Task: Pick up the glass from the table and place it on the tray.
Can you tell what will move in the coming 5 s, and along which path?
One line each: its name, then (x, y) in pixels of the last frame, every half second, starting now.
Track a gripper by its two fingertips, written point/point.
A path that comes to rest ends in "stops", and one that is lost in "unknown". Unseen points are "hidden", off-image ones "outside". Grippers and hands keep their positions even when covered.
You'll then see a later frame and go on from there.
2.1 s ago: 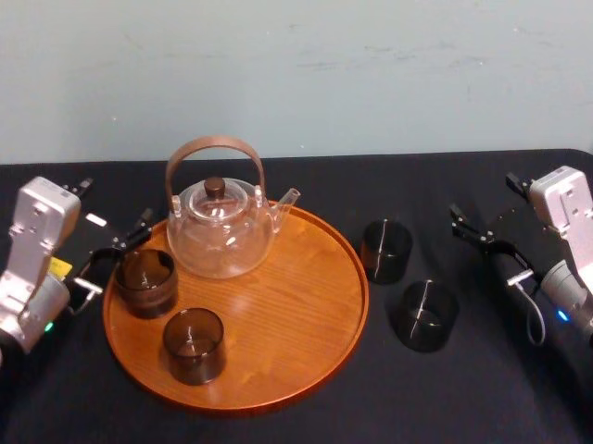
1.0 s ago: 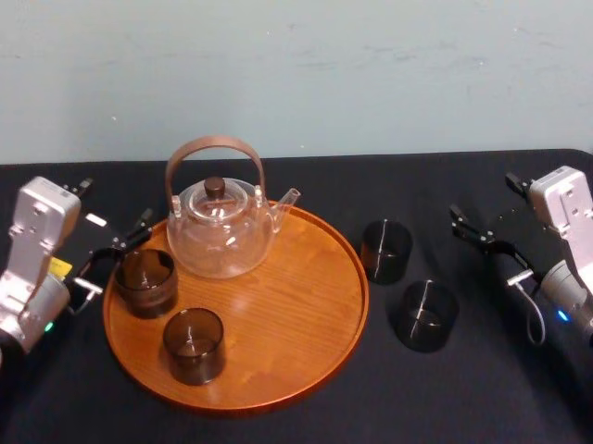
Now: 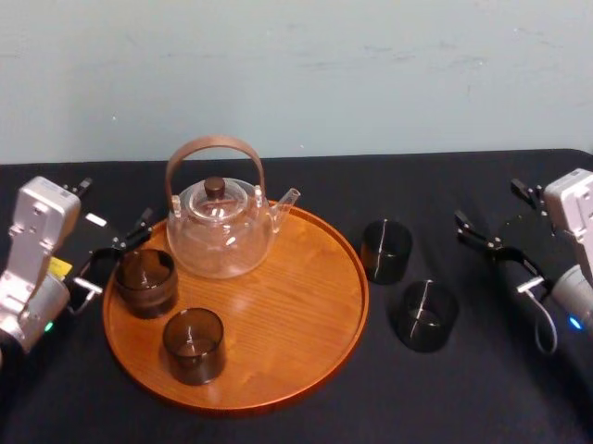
robot's right gripper: (461, 210)/(514, 183) (471, 233)/(524, 205) (469, 269)/(517, 236) (468, 305)/(512, 267) (453, 336)/(494, 294) (440, 343)/(479, 302) (431, 339)/(471, 303) (422, 332)/(461, 296) (414, 320)/(452, 286) (406, 322)/(442, 286) (408, 319)/(441, 287)

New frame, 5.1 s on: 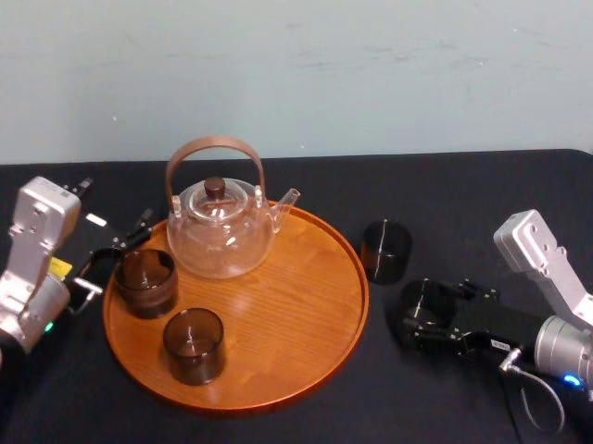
smoky glass cup: (425, 314) (429, 310) (428, 291) (410, 271) (374, 272) (333, 282) (318, 297) (304, 312) (295, 324) (292, 330) (293, 331)
robot's right gripper: (408, 318)/(441, 286) (409, 318)/(442, 286) (411, 299)/(443, 265) (396, 275)/(427, 238) (355, 276)/(383, 237) (317, 292)/(344, 249) (294, 309)/(318, 265) (283, 322)/(306, 278) (278, 339)/(300, 294) stops

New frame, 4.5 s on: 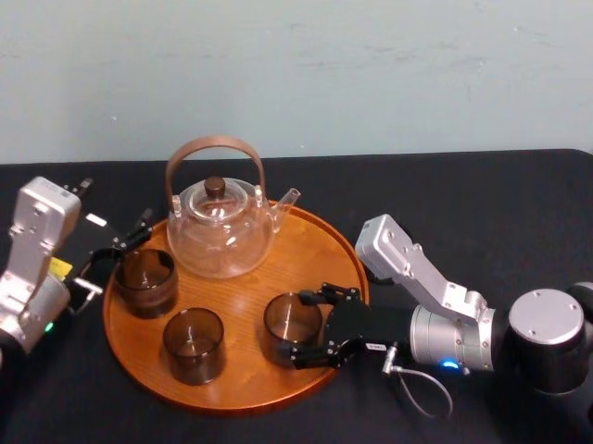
robot's right gripper: (277, 341)/(300, 297) (279, 342)/(301, 298) (279, 345)/(303, 297) (279, 345)/(303, 296) (294, 340)/(318, 291) (330, 349)/(352, 298) (384, 328)/(411, 281) (419, 292)/(456, 258) (412, 275)/(451, 246) (394, 269)/(431, 241) (381, 262)/(417, 234)

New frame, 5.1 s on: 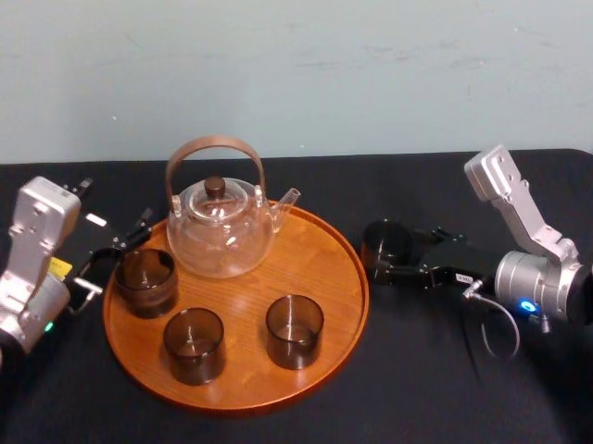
smoky glass cup: (386, 252) (385, 250) (385, 249) (385, 248) (386, 246) (389, 242) (387, 227) (372, 215) (341, 221) (322, 237) (315, 248)
robot's right gripper: (379, 261)/(415, 234) (374, 257)/(410, 232) (371, 252)/(407, 227) (368, 252)/(404, 226) (370, 250)/(402, 227) (373, 247)/(405, 225) (381, 227)/(414, 202) (357, 220)/(387, 190) (325, 227)/(353, 195) (307, 244)/(334, 212) (303, 255)/(329, 223)

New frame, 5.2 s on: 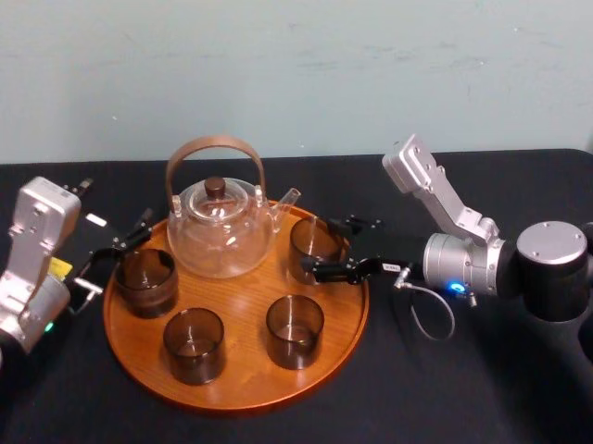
robot's right gripper: (303, 257)/(329, 225) (303, 260)/(329, 228) (304, 261)/(330, 230) (304, 263)/(332, 229) (303, 264)/(333, 229) (313, 265)/(342, 229) (349, 266)/(378, 229) (401, 231)/(437, 198) (424, 204)/(470, 178) (423, 209)/(470, 185) (423, 209)/(470, 184)

